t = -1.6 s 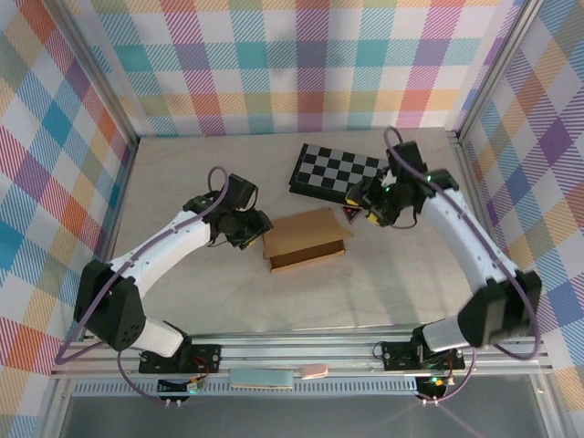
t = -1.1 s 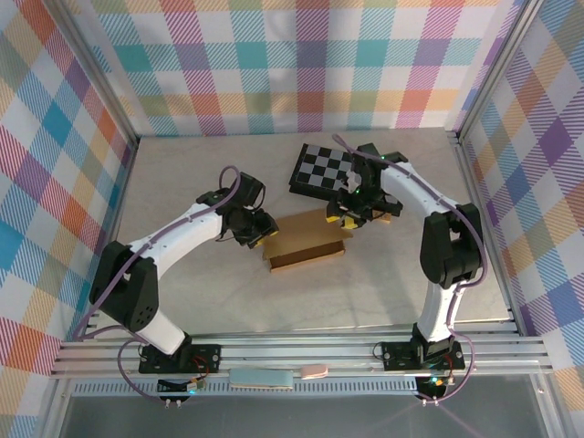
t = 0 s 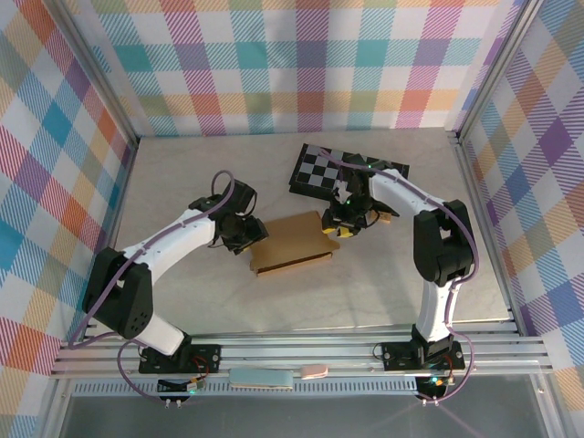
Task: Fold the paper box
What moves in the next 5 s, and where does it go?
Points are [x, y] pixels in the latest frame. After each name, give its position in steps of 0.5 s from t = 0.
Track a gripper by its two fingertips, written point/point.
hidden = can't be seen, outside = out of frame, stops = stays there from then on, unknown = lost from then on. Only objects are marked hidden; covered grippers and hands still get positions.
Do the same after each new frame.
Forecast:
brown cardboard box: [292, 245] [291, 245] [290, 245] [290, 246] [290, 246] [289, 243] [287, 241] [285, 235] [291, 230] [297, 229] [297, 231]
robot's left gripper: [248, 246]/[262, 238] [252, 250]/[259, 246] [252, 250]/[256, 248] [238, 251]/[253, 246] [249, 252]/[254, 250] [250, 251]/[253, 249] [249, 251]/[249, 251] [245, 250]/[246, 248] [269, 216]/[280, 222] [286, 229]/[294, 244] [284, 222]/[293, 238]
robot's right gripper: [325, 233]/[337, 235] [317, 232]/[326, 234] [319, 239]/[326, 240] [320, 241]/[325, 241] [320, 241]/[325, 242] [326, 235]/[341, 241] [316, 238]/[327, 245] [301, 234]/[308, 241] [310, 214]/[315, 224] [315, 218]/[321, 229] [315, 219]/[321, 231]

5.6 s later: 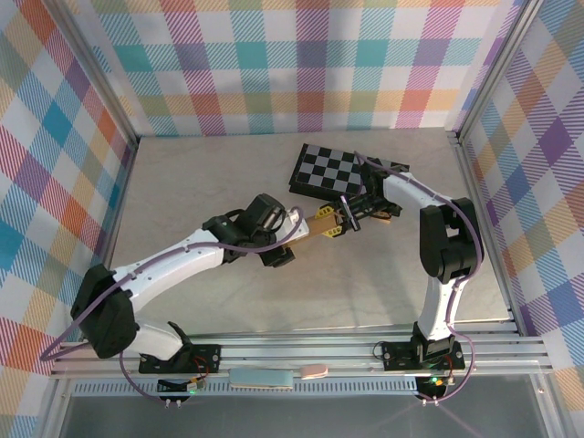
brown cardboard box: [297, 233] [296, 233] [296, 235] [285, 253] [284, 255] [285, 252] [285, 250] [286, 249] [286, 248] [287, 245] [287, 242]
robot's left gripper: [281, 233]/[289, 253] [282, 227]/[291, 246] [284, 235]/[288, 246] [273, 250]/[277, 262] [271, 250]/[276, 263] [272, 248]/[277, 262] [272, 242]/[279, 257] [273, 241]/[280, 254] [274, 241]/[281, 254] [275, 238]/[281, 252] [276, 234]/[283, 249]
robot's right gripper: [316, 221]/[321, 232] [315, 219]/[321, 232] [317, 210]/[328, 236] [351, 199]/[367, 211] [328, 231]/[342, 225] [328, 229]/[336, 224] [328, 223]/[329, 222] [325, 221]/[331, 217] [327, 221]/[336, 214] [325, 219]/[328, 216] [326, 214]/[326, 214]

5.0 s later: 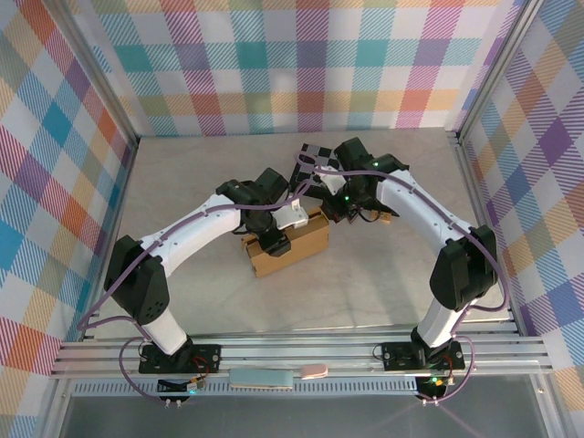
robot's left gripper: [276, 234]/[283, 248] [276, 234]/[283, 247] [276, 234]/[283, 247] [277, 239]/[281, 248] [273, 232]/[283, 245] [267, 228]/[281, 239] [262, 223]/[282, 236] [261, 208]/[286, 221] [235, 210]/[256, 215] [228, 239]/[249, 243] [252, 224]/[272, 246]
robot's right gripper: [326, 214]/[326, 214] [327, 217]/[327, 217] [326, 217]/[326, 217] [325, 220]/[325, 220] [326, 223]/[326, 223] [321, 222]/[321, 222] [323, 225]/[323, 225] [323, 227]/[324, 227] stops

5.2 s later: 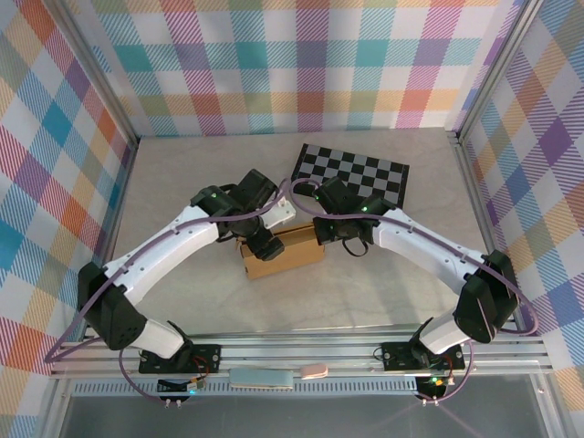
robot's left gripper: [260, 224]/[275, 249] [262, 238]/[272, 257] [263, 240]/[270, 254] [263, 240]/[270, 255] [264, 240]/[270, 255] [264, 240]/[270, 255] [264, 241]/[270, 256] [264, 240]/[271, 254] [260, 238]/[269, 251] [262, 238]/[270, 251] [269, 235]/[276, 248]
robot's right gripper: [324, 229]/[324, 229] [321, 229]/[321, 229] [322, 230]/[322, 230] [323, 232]/[330, 232] [321, 214]/[336, 219] [320, 219]/[335, 240] [319, 223]/[328, 242] [318, 215]/[324, 231] [313, 213]/[317, 225] [312, 200]/[323, 222] [305, 214]/[321, 237]

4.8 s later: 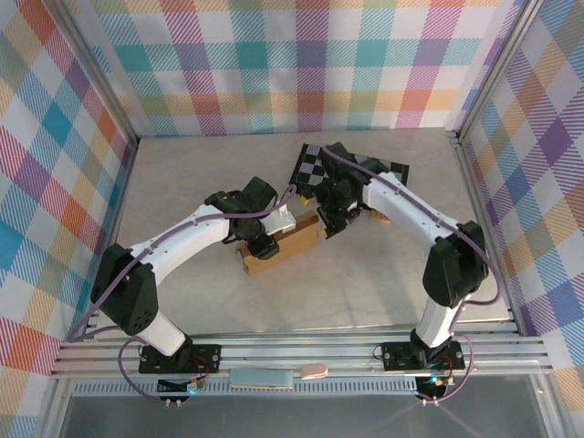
brown cardboard box: [279, 244] [286, 238] [288, 237] [289, 237] [289, 237] [288, 237] [286, 233] stops
robot's left gripper: [265, 237]/[272, 250] [274, 231]/[280, 244] [276, 229]/[283, 243] [276, 225]/[285, 242] [242, 213]/[270, 230] [236, 242]/[257, 247] [245, 236]/[256, 240] [248, 235]/[252, 236] stops
robot's right gripper: [306, 207]/[321, 231] [308, 213]/[320, 232] [312, 216]/[321, 233] [314, 220]/[323, 235] [314, 216]/[322, 229] stops

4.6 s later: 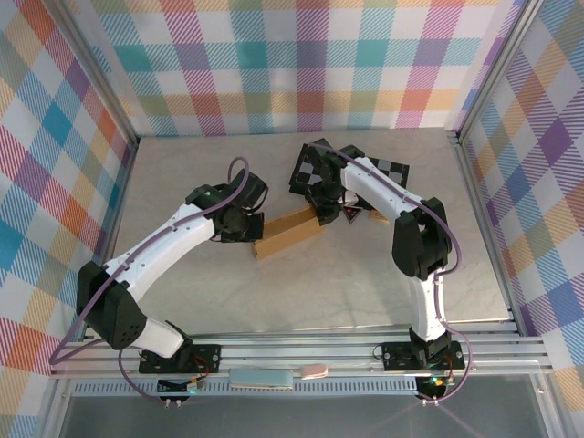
brown cardboard box: [288, 233] [289, 231] [289, 230] [291, 227] [294, 222] [298, 218] [300, 216] [300, 215] [299, 214] stops
robot's left gripper: [252, 235]/[252, 235] [252, 234]/[252, 234] [253, 231]/[253, 231] [253, 228]/[253, 228] [255, 219]/[255, 219] [259, 216]/[260, 216] [261, 215]/[261, 215] [252, 226]/[272, 224] [247, 226]/[263, 212] [252, 219]/[260, 203] [255, 217]/[259, 210]
robot's right gripper: [313, 212]/[318, 222] [312, 212]/[318, 222] [314, 211]/[319, 220] [315, 210]/[320, 220] [310, 194]/[322, 216] [319, 186]/[328, 209] [332, 190]/[335, 204] [333, 191]/[336, 201] [331, 189]/[333, 199] stops

